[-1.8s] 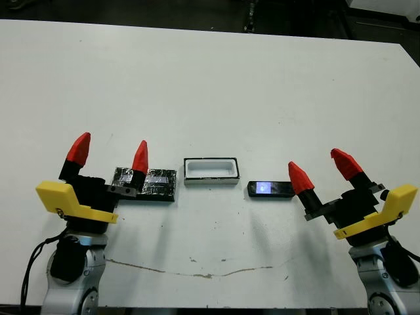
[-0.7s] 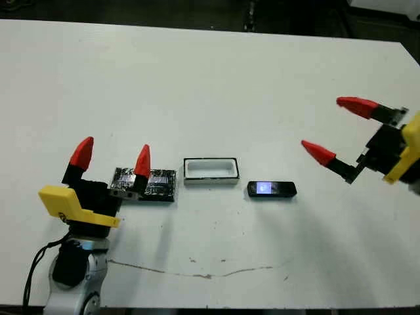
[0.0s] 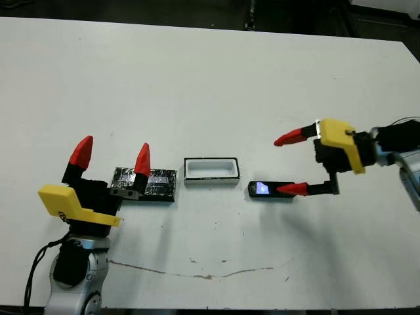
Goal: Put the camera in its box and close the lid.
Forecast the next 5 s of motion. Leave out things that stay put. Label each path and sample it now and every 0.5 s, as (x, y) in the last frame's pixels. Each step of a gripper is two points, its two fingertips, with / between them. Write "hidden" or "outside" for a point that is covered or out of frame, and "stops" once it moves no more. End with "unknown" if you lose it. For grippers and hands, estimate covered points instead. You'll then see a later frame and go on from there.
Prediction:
small black camera: (272, 189) (272, 189) (272, 189) (272, 189) (273, 180) (245, 152) (223, 154) (204, 165) (206, 166) (213, 166) (212, 167)
right gripper: (276, 189)/(274, 144) (270, 194)/(268, 157) (264, 199)/(261, 171) (262, 199)/(259, 180) (263, 189)/(261, 172) (235, 161)/(234, 144) (213, 162)/(212, 145) (195, 171)/(193, 155) (196, 173)/(195, 157) (202, 173)/(201, 157) (209, 177)/(205, 157)

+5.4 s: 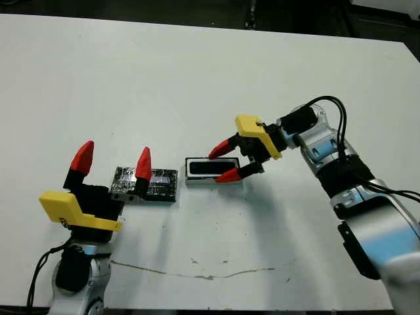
black box lid: (144, 184) (144, 184) (144, 184) (144, 184) (144, 184) (144, 184) (144, 184) (144, 184) (144, 184) (145, 180) (146, 176)
left gripper: (92, 140)/(147, 147) (92, 141)/(147, 147) (94, 131)/(148, 147) (111, 110)/(153, 149) (138, 113)/(150, 166) (157, 140)/(148, 191) (161, 150)/(151, 199) (158, 159)/(151, 204) (156, 166)/(151, 208) (152, 164)/(153, 199) (148, 162)/(155, 190)
right gripper: (215, 180)/(209, 157) (232, 168)/(228, 127) (271, 161)/(288, 133) (295, 180)/(310, 173) (298, 184)/(304, 182) stops

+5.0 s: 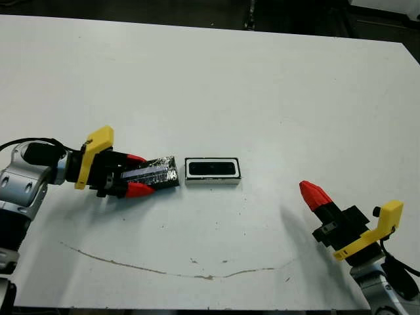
black box lid: (146, 176) (146, 171) (169, 168) (178, 166) (193, 167) (204, 168) (217, 168) (221, 169) (223, 170) (218, 170) (211, 169)
left gripper: (148, 162)/(155, 190) (147, 156)/(156, 184) (169, 153)/(177, 182) (179, 152)/(186, 180) (194, 153)/(199, 181) (206, 153)/(211, 182) (217, 154)/(224, 182) (222, 154)/(228, 183) (225, 155)/(228, 192) (219, 155)/(222, 196) (212, 155)/(216, 198)

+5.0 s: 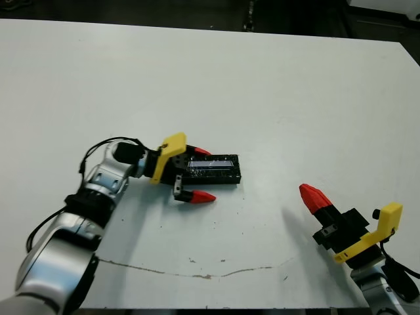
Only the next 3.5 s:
left gripper: (212, 155)/(216, 198) (169, 156)/(174, 193) (154, 127)/(170, 157) (200, 105)/(218, 121) (234, 135)/(242, 141) (233, 155)/(235, 157) (226, 154)/(229, 156) (213, 143)/(216, 145)

